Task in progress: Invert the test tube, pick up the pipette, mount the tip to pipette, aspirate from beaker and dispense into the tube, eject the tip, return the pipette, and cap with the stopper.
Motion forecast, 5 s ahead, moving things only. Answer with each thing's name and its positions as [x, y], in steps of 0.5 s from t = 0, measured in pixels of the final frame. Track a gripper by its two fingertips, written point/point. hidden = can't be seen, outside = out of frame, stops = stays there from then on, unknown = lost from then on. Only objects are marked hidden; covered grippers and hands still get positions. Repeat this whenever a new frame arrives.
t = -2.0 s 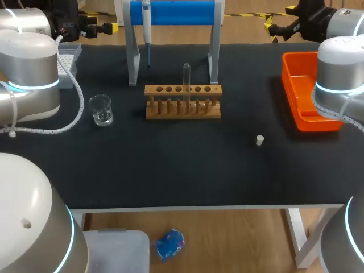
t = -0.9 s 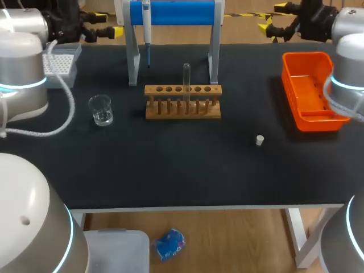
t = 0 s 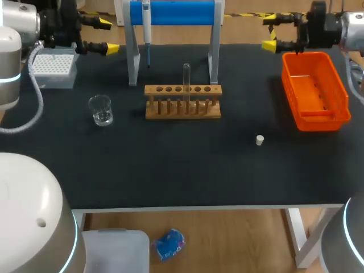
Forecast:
robot's left gripper: [112, 27]/[118, 46] [123, 50]/[128, 71] [137, 59]/[140, 79] [158, 70]/[162, 90] [159, 70]/[163, 91] [160, 73]/[163, 93] [162, 72]/[166, 92] stops
robot's right gripper: [260, 43]/[260, 23] [248, 62]/[244, 41] [242, 68]/[237, 49] [214, 83]/[208, 64] [211, 83]/[205, 64] [193, 86]/[188, 67] [186, 85]/[180, 67] [180, 79]/[177, 71] [178, 79]/[177, 75] [179, 78]/[178, 74] [179, 74]/[177, 69]

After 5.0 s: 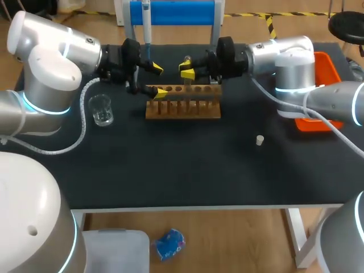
glass test tube: [188, 82] [188, 76] [188, 69] [196, 65] [201, 62] [204, 62] [204, 66] [204, 68] [202, 69] [196, 70] [193, 73]
robot's left gripper: [162, 72]/[166, 92] [162, 72]/[166, 92] [163, 69]/[166, 90] [167, 58]/[168, 88] [169, 53]/[171, 84] [176, 58]/[174, 88] [177, 62]/[176, 84] [176, 66]/[175, 80] [191, 70]/[186, 89] [200, 76]/[196, 95] [200, 75]/[197, 90]
robot's right gripper: [179, 74]/[177, 69] [180, 66]/[179, 62] [180, 58]/[178, 53] [190, 49]/[188, 47] [192, 42]/[190, 41] [195, 38]/[193, 40] [195, 43]/[194, 48] [196, 43]/[196, 48] [195, 47]/[194, 52] [186, 49]/[186, 54] [183, 53]/[183, 58]

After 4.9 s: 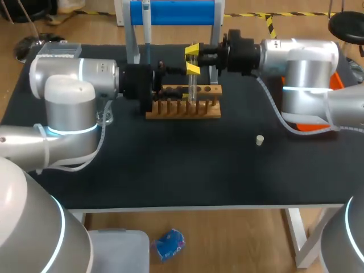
glass test tube: [193, 73] [192, 74] [190, 74] [186, 73] [181, 72] [180, 60] [178, 63] [183, 62] [190, 59] stops
robot's left gripper: [200, 74]/[196, 92] [198, 78]/[197, 87] [198, 82]/[197, 86] [191, 70]/[192, 76] [185, 70]/[186, 77] [183, 56]/[184, 63] [183, 52]/[185, 59] [190, 49]/[191, 54] [195, 50]/[196, 55] [198, 50]/[199, 55] [197, 52]/[198, 57]
robot's right gripper: [183, 52]/[183, 57] [182, 54]/[182, 59] [183, 52]/[182, 60] [194, 45]/[192, 61] [202, 49]/[198, 54] [210, 66]/[208, 60] [210, 73]/[210, 55] [218, 96]/[215, 70] [221, 93]/[218, 71] stops

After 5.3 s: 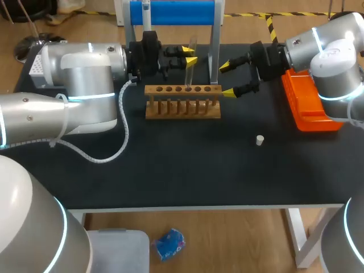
glass test tube: [191, 61] [190, 65] [190, 67] [190, 69] [189, 73] [189, 77] [189, 80] [189, 82] stops
robot's left gripper: [195, 53]/[197, 58] [194, 55]/[196, 60] [195, 57]/[197, 61] [195, 59]/[196, 63] [193, 63]/[195, 67] [193, 67]/[195, 71] [192, 72]/[194, 76] [189, 70]/[193, 78] [163, 58]/[174, 76] [124, 61]/[141, 77] [115, 62]/[134, 79]

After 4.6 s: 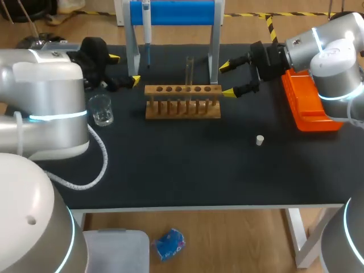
robot's left gripper: [120, 60]/[138, 77] [114, 62]/[133, 78] [75, 55]/[98, 63] [49, 58]/[71, 61] [48, 57]/[70, 58] [39, 53]/[63, 57] [39, 52]/[61, 58] [46, 51]/[61, 55] [49, 52]/[60, 54] [52, 53]/[58, 55] [54, 54]/[58, 55]
robot's right gripper: [221, 94]/[218, 73] [221, 94]/[218, 73] [226, 98]/[222, 77] [229, 117]/[224, 94] [229, 129]/[224, 105] stops

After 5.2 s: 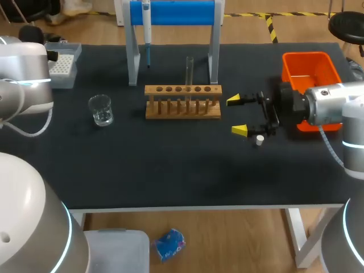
blue pipette tip: [59, 59] hidden hidden hidden hidden [81, 52] [111, 72] [111, 75] [151, 91] [191, 107] [202, 110]
robot's left gripper: [53, 53]/[58, 54] [54, 54]/[56, 55] [54, 53]/[56, 54] [50, 45]/[52, 45] [54, 34]/[56, 35] [82, 42]/[83, 44] [113, 63]/[114, 65] [113, 65]/[114, 67] [151, 75]/[152, 77] [195, 99]/[196, 101] [209, 103]/[210, 105]

